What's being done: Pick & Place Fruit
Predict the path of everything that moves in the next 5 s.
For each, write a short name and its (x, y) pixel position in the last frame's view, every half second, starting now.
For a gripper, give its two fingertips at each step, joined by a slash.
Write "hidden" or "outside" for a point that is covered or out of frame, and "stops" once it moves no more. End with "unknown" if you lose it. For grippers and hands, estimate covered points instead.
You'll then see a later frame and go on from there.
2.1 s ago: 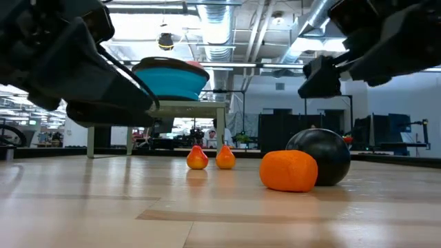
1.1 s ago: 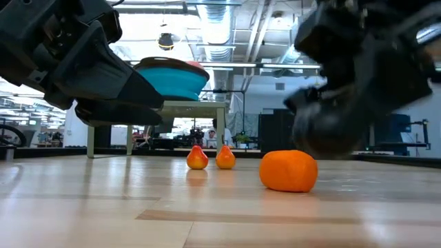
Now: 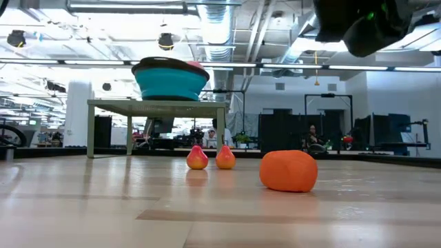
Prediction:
dark avocado: hidden hidden hidden hidden hidden hidden hidden (216, 8) hidden (180, 11) (178, 38)
robot's left gripper: outside outside outside outside outside outside outside outside/(233, 1) outside outside (174, 46)/(187, 38)
robot's right gripper: outside outside outside outside outside outside outside/(205, 19) (301, 107)/(291, 133) outside/(337, 32) outside/(354, 25) (349, 22)/(332, 49)

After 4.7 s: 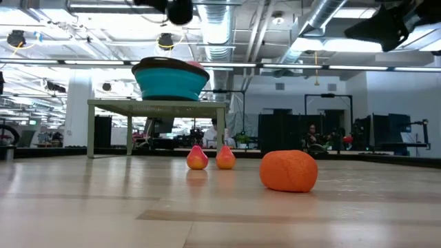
dark avocado: (180, 11) (177, 47) hidden hidden hidden hidden hidden hidden hidden hidden hidden
robot's left gripper: (178, 19)/(190, 8) (177, 59)/(190, 52) (179, 72)/(193, 68) (174, 56)/(191, 47) (182, 9)/outside (147, 75)/(141, 68) (185, 134)/(191, 135) (199, 152)/(205, 153) (200, 152)/(206, 152) (204, 152)/(214, 150) (206, 152)/(212, 151)
robot's right gripper: outside/(346, 35) (342, 20)/(327, 47) (344, 10)/(326, 39) (343, 7)/(326, 38) (340, 7)/(324, 38) (339, 4)/(323, 36) (338, 1)/(322, 34) stops

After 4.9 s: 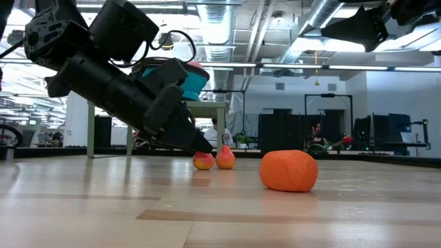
robot's left gripper: (205, 151)/(212, 151) (211, 166)/(219, 167) (215, 162)/(221, 163) (219, 143)/(225, 141) outside (155, 17)/(163, 15) (148, 53)/(157, 52) (150, 65)/(164, 65) (146, 47)/(161, 42) (162, 25)/(163, 12) (142, 87)/(144, 79)
robot's right gripper: outside/(322, 33) (338, 1)/(322, 34) (338, 1)/(323, 34) (338, 1)/(322, 34) (338, 1)/(322, 34) (330, 7)/(318, 38) (328, 9)/(317, 39) (329, 9)/(318, 39) (329, 9)/(318, 39) (305, 71)/(297, 88) (227, 148)/(237, 150)

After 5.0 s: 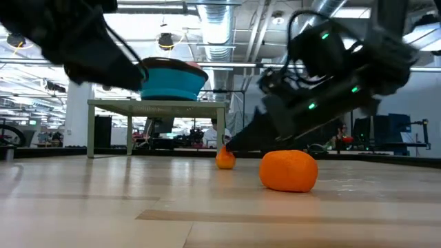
red-yellow pear: (225, 158) (225, 158) (225, 158) (209, 91) (228, 165) (240, 169) (201, 168) (176, 166) (177, 165) (183, 163) (176, 139)
robot's left gripper: (142, 87)/(144, 79) (151, 107)/(156, 100) (152, 105)/(157, 98) (153, 105)/(157, 97) (153, 101)/(157, 92) (151, 99)/(156, 88) (160, 92)/(165, 80) (157, 97)/(162, 85) (157, 154)/(161, 147) (156, 157)/(159, 153) (158, 133)/(159, 128)
robot's right gripper: (227, 148)/(237, 150) (209, 165)/(218, 165) (212, 165)/(216, 166) (194, 46)/(197, 58) (196, 32)/(199, 37) (254, 19)/(249, 30) (228, 21)/(219, 87) (211, 137)/(219, 151) (214, 154)/(214, 150) (209, 190)/(199, 177) (204, 176)/(204, 176)

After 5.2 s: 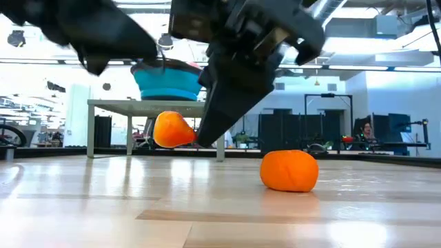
red-yellow pear: (173, 130) (209, 85) (218, 51) (217, 40) (217, 37) (211, 14) (215, 0) hidden hidden (212, 0) hidden
robot's left gripper: (159, 62)/(158, 55) (160, 30)/(153, 19) (233, 51)/(234, 23) (234, 47)/(235, 26) (234, 43)/(236, 28) (219, 28)/(221, 6) outside outside outside outside (141, 44)/(143, 22)
robot's right gripper: (205, 145)/(204, 145) (249, 111)/(248, 111) (241, 71)/(241, 71) (236, 67)/(236, 67) (240, 72)/(236, 80) (258, 78)/(263, 79) outside outside outside outside (211, 29)/(212, 30)

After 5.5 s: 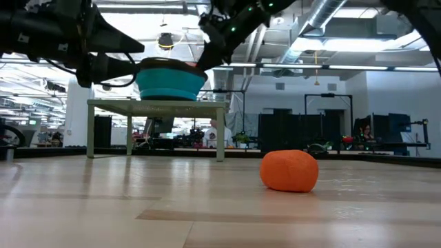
orange: (289, 171) (289, 171) (289, 171) (289, 171) (289, 171) (289, 171) (289, 170) (279, 133) (253, 23) hidden (171, 39)
robot's left gripper: (141, 69)/(145, 49) (141, 68)/(145, 48) (141, 68)/(145, 47) (150, 53)/(146, 33) (235, 61)/(219, 33) (296, 129)/(291, 116) (296, 169)/(301, 179) (298, 165)/(302, 168) (250, 13)/outside outside (171, 49)/(181, 47)
robot's right gripper: (196, 69)/(196, 69) (192, 68)/(193, 69) (197, 40)/(200, 43) (248, 52)/(244, 58) (294, 109)/(295, 114) (286, 128)/(287, 132) (280, 127)/(281, 133) (280, 127)/(281, 133) (280, 128)/(281, 133) (278, 121)/(279, 127) (276, 109)/(277, 117)

